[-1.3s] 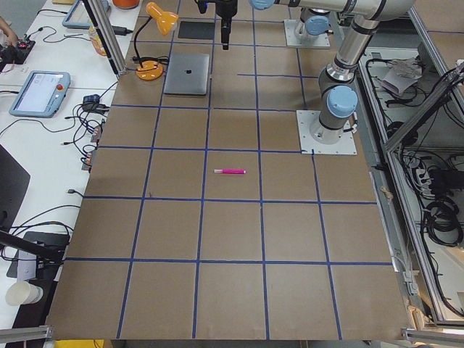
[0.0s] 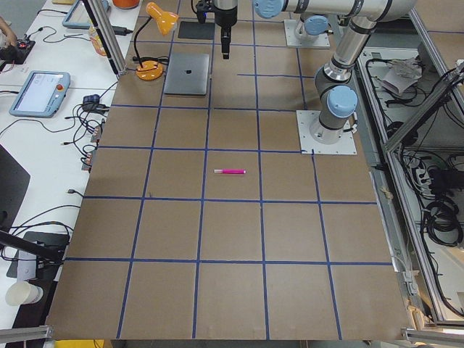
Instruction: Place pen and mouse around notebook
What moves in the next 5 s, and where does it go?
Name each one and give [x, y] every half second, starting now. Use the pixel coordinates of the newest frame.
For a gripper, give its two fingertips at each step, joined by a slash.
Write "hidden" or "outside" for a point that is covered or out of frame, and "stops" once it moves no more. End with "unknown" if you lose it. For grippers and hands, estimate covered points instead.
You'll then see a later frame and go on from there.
pink pen: [230, 171] [230, 171] [230, 171] [230, 171] [230, 171] [230, 171] [232, 158] [229, 131] [228, 107] [229, 89] [231, 72]
white computer mouse: hidden [228, 7] [228, 7] [228, 7] [228, 7] [228, 7] [228, 7] [228, 7] [226, 6] [222, 3] [218, 1]
right gripper: [225, 59]/[225, 54] [232, 134]/[232, 127] [231, 156]/[231, 149] [231, 174]/[231, 166] [229, 180]/[230, 170] [230, 175]/[230, 170] [234, 161]/[232, 157] [232, 132]/[229, 129] [231, 107]/[227, 104] [232, 88]/[228, 87] [233, 71]/[228, 71]

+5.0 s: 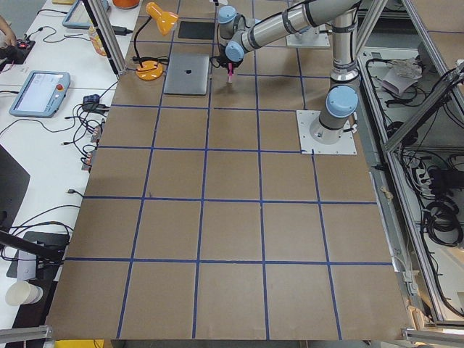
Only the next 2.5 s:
white computer mouse: [219, 1] [209, 10] [199, 20] [192, 26] stops
right gripper: [233, 71]/[228, 71] [236, 70]/[230, 69] [239, 68]/[232, 68] [239, 65]/[232, 64] [231, 59]/[228, 56] [224, 52]/[223, 47]
left gripper: [217, 4]/[217, 0] [207, 14]/[207, 9] [197, 23]/[197, 18] [190, 29]/[190, 23] [191, 25]/[191, 19] [192, 22]/[192, 16]

